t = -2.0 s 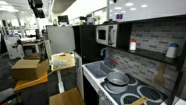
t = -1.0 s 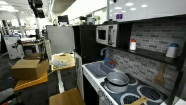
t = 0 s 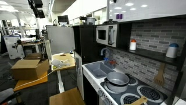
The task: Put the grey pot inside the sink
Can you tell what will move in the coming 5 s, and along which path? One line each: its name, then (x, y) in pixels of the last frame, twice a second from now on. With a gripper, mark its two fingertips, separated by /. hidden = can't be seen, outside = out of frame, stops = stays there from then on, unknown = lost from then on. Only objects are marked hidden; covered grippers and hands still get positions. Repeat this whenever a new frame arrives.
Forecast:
gripper: (42, 18)/(38, 17) (42, 18)/(38, 17) (42, 18)/(38, 17) (42, 18)/(38, 17) (42, 18)/(38, 17) (42, 18)/(38, 17) (48, 18)/(43, 17) (59, 23)/(54, 22) (65, 31)/(63, 29) (77, 41)/(75, 37) (88, 49)/(85, 43)

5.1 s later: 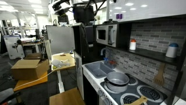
gripper: (91, 51)/(87, 45) (95, 56)/(91, 49) (95, 56)/(91, 49) (101, 57)/(96, 50) (112, 67)/(104, 59) (114, 72)/(106, 64) (117, 75)/(108, 66) (117, 75)/(108, 66) (117, 75)/(108, 66) (117, 76)/(108, 66) (117, 83)/(109, 72)

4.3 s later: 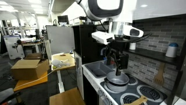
grey pot: (117, 82) (117, 82) (117, 82) (117, 82) (117, 82) (117, 82) (117, 82) (112, 80) (103, 75) (94, 69) (85, 63)
gripper: (117, 75)/(108, 66) (117, 81)/(108, 71) (118, 84)/(109, 74) (121, 88)/(111, 77) (124, 91)/(115, 79) (123, 93)/(115, 83) (120, 90)/(117, 86) (117, 88)/(117, 88) (107, 82)/(107, 81) (90, 69)/(90, 68) (81, 69)/(81, 68)

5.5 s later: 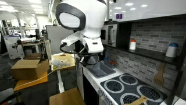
grey pot: (89, 60) (98, 49) (101, 53) (100, 56) (97, 59) (96, 62) (96, 63) (97, 64) (98, 67) (99, 68) (100, 69)
gripper: (84, 66)/(85, 66) (94, 53)/(94, 53) (94, 56)/(95, 56) (93, 59)/(94, 59) (91, 61)/(91, 61) (89, 64)/(89, 64) (89, 65)/(90, 65) (90, 67)/(91, 66) (91, 69)/(91, 69) (91, 70)/(92, 70) (92, 71)/(93, 71)

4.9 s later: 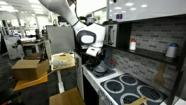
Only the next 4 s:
gripper: (92, 70)/(92, 70) (93, 71)/(93, 71) (94, 71)/(95, 71) (91, 71)/(98, 69) (90, 66)/(100, 64) (86, 63)/(94, 59) (83, 65)/(90, 60) (78, 66)/(84, 59) (69, 69)/(73, 61)

